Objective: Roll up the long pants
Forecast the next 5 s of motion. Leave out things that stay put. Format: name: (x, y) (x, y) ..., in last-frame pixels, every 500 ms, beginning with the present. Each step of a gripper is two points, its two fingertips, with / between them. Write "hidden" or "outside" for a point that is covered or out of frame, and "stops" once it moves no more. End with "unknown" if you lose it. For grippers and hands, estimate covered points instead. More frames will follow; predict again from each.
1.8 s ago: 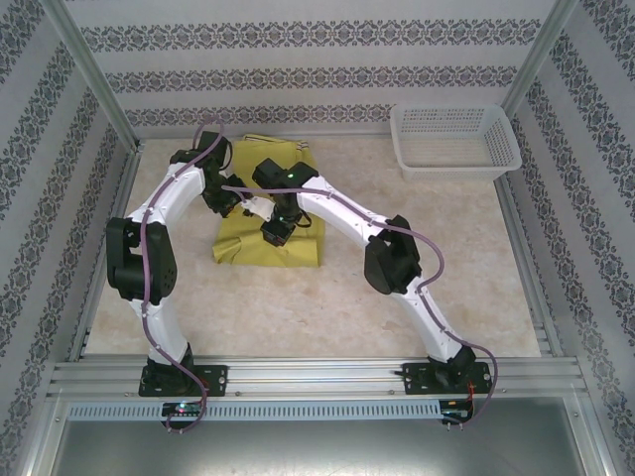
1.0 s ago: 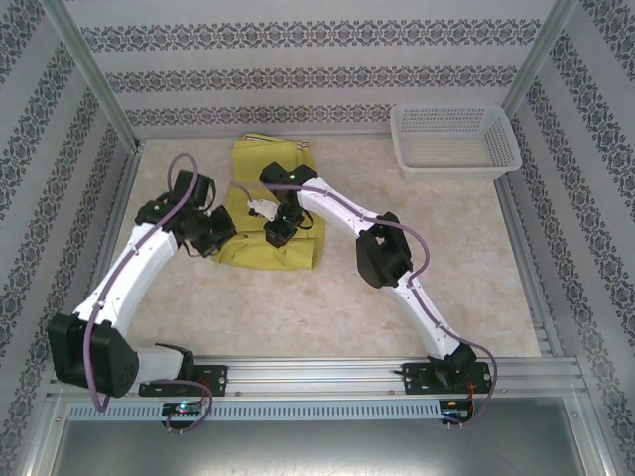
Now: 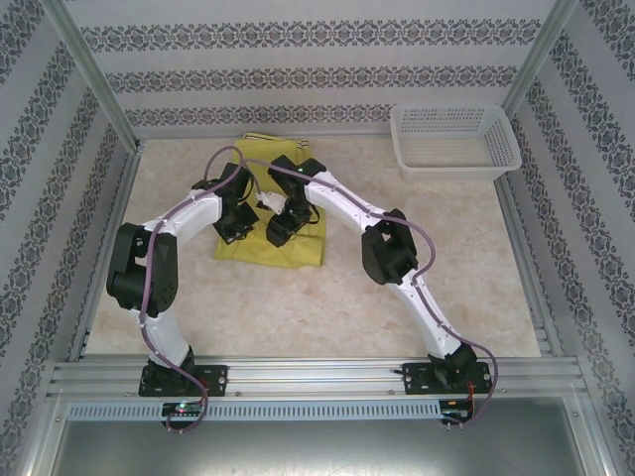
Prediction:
yellow-green long pants: (272, 204) (271, 204) (270, 203) (273, 202) (276, 200) (276, 200) (276, 198) (277, 195) stops
robot's left gripper: (246, 233)/(246, 233) (240, 233)/(240, 233) (237, 234)/(238, 234) (225, 239)/(225, 239) (218, 251)/(218, 250) (221, 239)/(221, 239) (221, 237)/(221, 237) (220, 235)/(220, 235) (221, 232)/(221, 232) (222, 233)/(222, 233) (219, 228)/(219, 228)
robot's right gripper: (277, 243)/(289, 232) (301, 240)/(315, 227) (314, 251)/(315, 251) (323, 238)/(324, 238) (315, 244)/(331, 232) (288, 274)/(300, 250) (291, 274)/(299, 250) (288, 265)/(288, 264) (287, 257)/(295, 234) (287, 250)/(295, 226) (285, 234)/(285, 233)

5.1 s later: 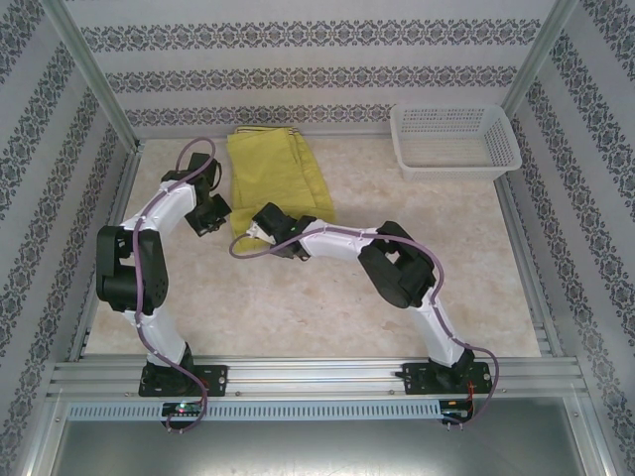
yellow-green long pants: (278, 191) (276, 210) (274, 218) (272, 217) (267, 218) (263, 218) (261, 217) (261, 220) stops
robot's left gripper: (218, 226)/(218, 226) (217, 214)/(217, 214) (209, 208)/(209, 208) (210, 201)/(210, 201) (214, 205)/(215, 204) (214, 199)/(214, 199) (227, 201)/(227, 201) (246, 215)/(246, 215) (235, 221)/(235, 220) (226, 221)/(226, 221) (225, 223)/(225, 223)
robot's right gripper: (286, 235)/(286, 233) (281, 254)/(281, 253) (274, 249)/(275, 248) (268, 251)/(269, 250) (260, 246)/(261, 246) (258, 216)/(259, 217) (260, 225)/(261, 225) (265, 237)/(266, 237) (274, 238)/(291, 234) (282, 279)/(301, 262) (279, 276)/(292, 257)

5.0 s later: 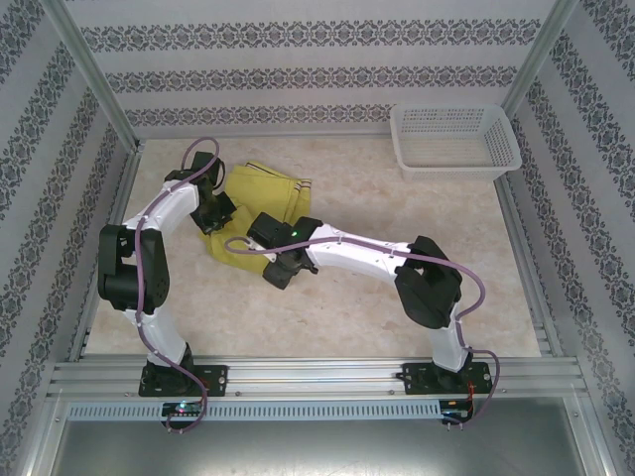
yellow-green long pants: (257, 220) (258, 216) (259, 214) (260, 214) (262, 213) (264, 212) (264, 212) (263, 213) (262, 213) (262, 227) (264, 235)
robot's left gripper: (225, 223)/(225, 223) (218, 226)/(218, 226) (216, 237)/(217, 237) (215, 238)/(215, 238) (217, 235)/(217, 235) (218, 234)/(218, 234) (218, 234)/(218, 234) (219, 235)/(219, 235) (219, 232)/(219, 232) (209, 202)/(209, 202) (196, 186)/(196, 186)
robot's right gripper: (279, 276)/(292, 256) (290, 252)/(291, 251) (293, 228)/(294, 227) (306, 226)/(308, 225) (289, 235)/(307, 216) (267, 274)/(277, 243) (267, 276)/(273, 244) (263, 264)/(265, 241) (267, 245)/(267, 245) (254, 245)/(255, 244) (265, 236)/(265, 236)

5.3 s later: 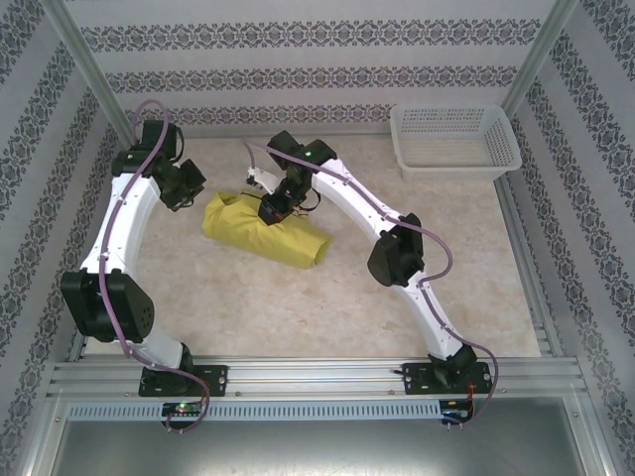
yellow-green long pants: (266, 230) (273, 210) (286, 195) (294, 193) (298, 191) (297, 190) (297, 185) (297, 184) (299, 179) (309, 181) (320, 186)
robot's left gripper: (197, 192)/(197, 192) (215, 208)/(215, 208) (250, 204)/(250, 204) (278, 179)/(278, 179) (289, 181)/(289, 181) (286, 180)/(286, 180) (287, 181)/(287, 181) (288, 180)/(288, 180) (289, 176)/(290, 175) (244, 142)/(265, 117) (201, 137)/(219, 109)
robot's right gripper: (265, 222)/(266, 222) (275, 199)/(276, 199) (290, 187)/(291, 187) (302, 186)/(303, 186) (302, 188)/(327, 186) (270, 212)/(295, 186) (282, 226)/(298, 199) (287, 216)/(300, 189) (292, 196)/(294, 193) (305, 206)/(308, 202) (314, 193)/(318, 191)

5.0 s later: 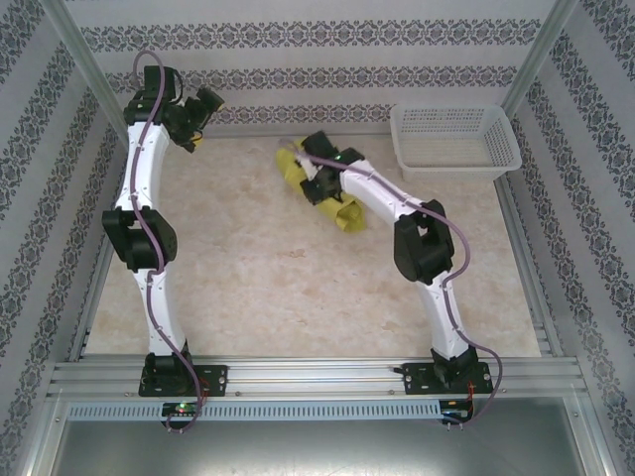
yellow-green long pants: (320, 186) (331, 155) (358, 121) (405, 110) (451, 124) (458, 135) (457, 142) (457, 148) stops
robot's left gripper: (201, 137)/(219, 108) (204, 151)/(222, 123) (205, 153)/(224, 126) (204, 155)/(225, 129) (201, 159)/(222, 133) (199, 158)/(219, 132) (199, 160)/(220, 134) (188, 166)/(212, 141) (147, 223)/(179, 204) (158, 236)/(192, 226) (193, 229)/(226, 230)
robot's right gripper: (314, 194)/(318, 192) (340, 134)/(343, 137) (367, 105)/(368, 109) (421, 92)/(421, 96) (461, 111)/(462, 115) (461, 124)/(462, 128) (457, 111)/(462, 132) (457, 115)/(475, 145) (427, 194)/(463, 203) (422, 210)/(458, 214) (419, 217)/(453, 221)

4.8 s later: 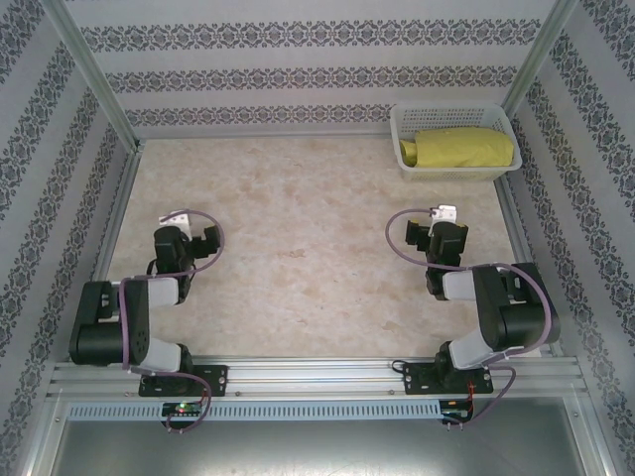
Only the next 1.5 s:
robot's left gripper: (178, 231)/(211, 227) (192, 226)/(225, 227) stops

